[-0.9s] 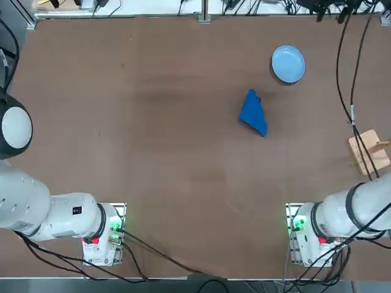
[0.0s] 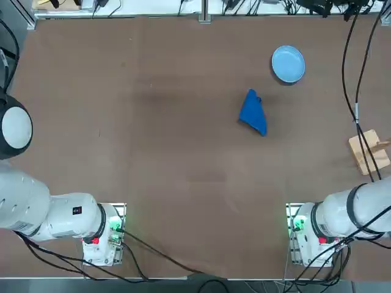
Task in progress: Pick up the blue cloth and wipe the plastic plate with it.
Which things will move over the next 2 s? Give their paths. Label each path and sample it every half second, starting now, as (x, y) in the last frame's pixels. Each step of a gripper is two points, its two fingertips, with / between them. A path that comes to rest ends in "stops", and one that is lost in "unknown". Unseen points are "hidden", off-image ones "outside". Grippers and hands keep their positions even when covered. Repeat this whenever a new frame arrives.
right gripper: (324, 18)/(346, 21) (323, 16)/(347, 18) (321, 14)/(349, 15) (322, 14)/(352, 13) (322, 13)/(354, 12)

